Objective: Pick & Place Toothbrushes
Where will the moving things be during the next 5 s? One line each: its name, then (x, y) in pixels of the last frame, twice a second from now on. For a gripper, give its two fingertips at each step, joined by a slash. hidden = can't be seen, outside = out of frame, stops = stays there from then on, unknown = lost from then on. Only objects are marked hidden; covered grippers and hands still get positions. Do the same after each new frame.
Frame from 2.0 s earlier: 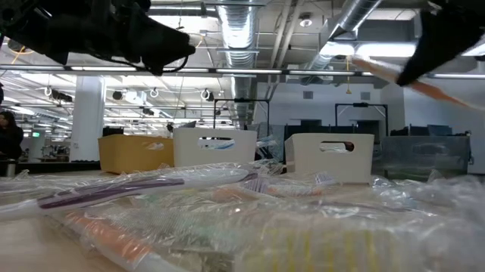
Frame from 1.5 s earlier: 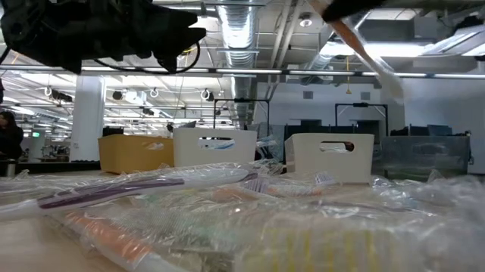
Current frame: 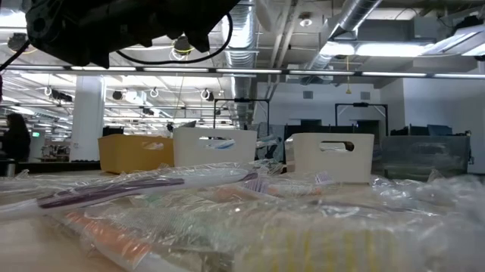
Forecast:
orange toothbrush in plastic wrapper: (262, 9) (256, 11) (252, 12) (253, 15) (251, 15) (250, 19) (240, 24) (203, 24) (179, 17) (164, 31) (160, 73)
robot's left gripper: outside outside outside outside outside outside (247, 4)/(246, 3) (207, 11)/(207, 11) (169, 16)/(169, 16) (159, 43)/(159, 43) (158, 87)/(157, 88)

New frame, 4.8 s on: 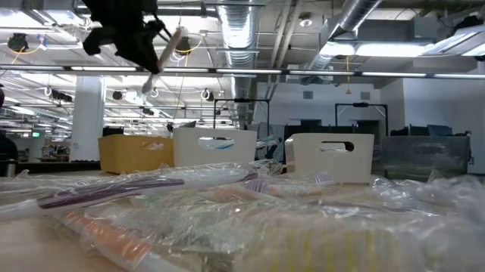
orange toothbrush in plastic wrapper: (163, 60) (157, 94) (152, 121) (148, 139) (148, 143) hidden hidden hidden hidden hidden hidden
robot's left gripper: (159, 73)/(158, 73) (152, 102)/(152, 103) (137, 128)/(136, 129) (134, 145)/(132, 146) (133, 144)/(128, 146) (133, 142)/(125, 146) (134, 138)/(126, 141) (143, 101)/(138, 104) (161, 59)/(149, 47) (170, 30)/(149, 4) (181, 12)/outside
robot's right gripper: outside outside outside outside outside outside outside/(398, 2) outside/(398, 3) outside/(400, 2) outside outside

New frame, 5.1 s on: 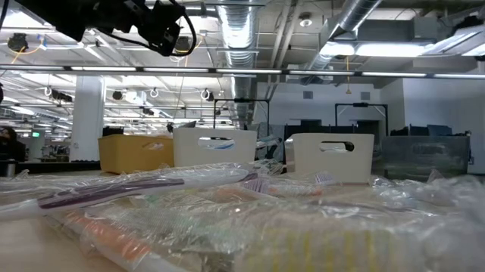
robot's left gripper: (181, 9)/outside (190, 10)/outside (190, 10)/outside (190, 11)/outside (190, 11)/outside (190, 12)/outside (189, 11)/outside (189, 11)/outside (190, 12)/outside (191, 5)/outside outside

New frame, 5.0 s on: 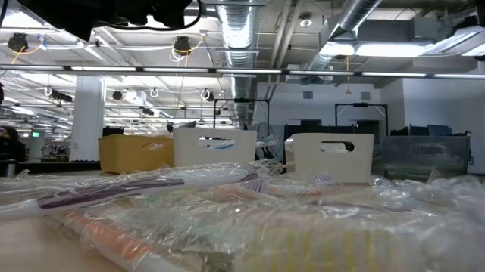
robot's left gripper: outside outside outside outside outside outside outside outside outside (205, 8)/(186, 4) (241, 9)/(225, 0)
robot's right gripper: outside outside outside outside outside outside outside outside outside (448, 33)/(448, 34) outside

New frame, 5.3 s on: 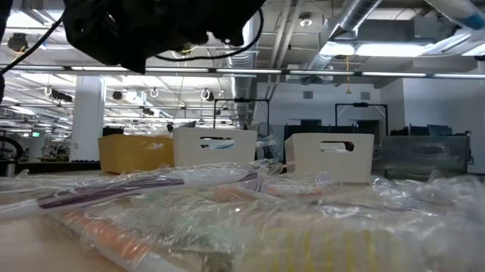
blue toothbrush in plastic wrapper: (452, 6) (364, 5) hidden (312, 1) (299, 3) (297, 5) (264, 9) (232, 13) (208, 23) (212, 52) (217, 70)
robot's left gripper: outside outside outside outside outside outside outside outside (216, 21)/(216, 21) (223, 72)/(223, 72) (221, 77)/(221, 76)

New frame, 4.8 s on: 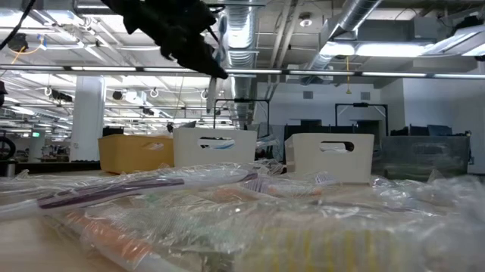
blue toothbrush in plastic wrapper: (217, 64) (217, 80) (218, 95) (218, 104) (215, 110) (215, 115) (217, 132) (217, 143) stops
robot's left gripper: (226, 77)/(226, 76) (223, 78)/(223, 77) (224, 114)/(224, 113) (223, 118)/(223, 117) (216, 129)/(216, 128) (215, 132)/(216, 130) (214, 134)/(218, 128) (210, 78)/(211, 68) (169, 58)/(162, 47) (170, 47)/(162, 36) (165, 48)/(156, 36)
robot's right gripper: outside outside outside outside outside outside outside outside outside (424, 7)/(419, 24) (395, 30)/(394, 36)

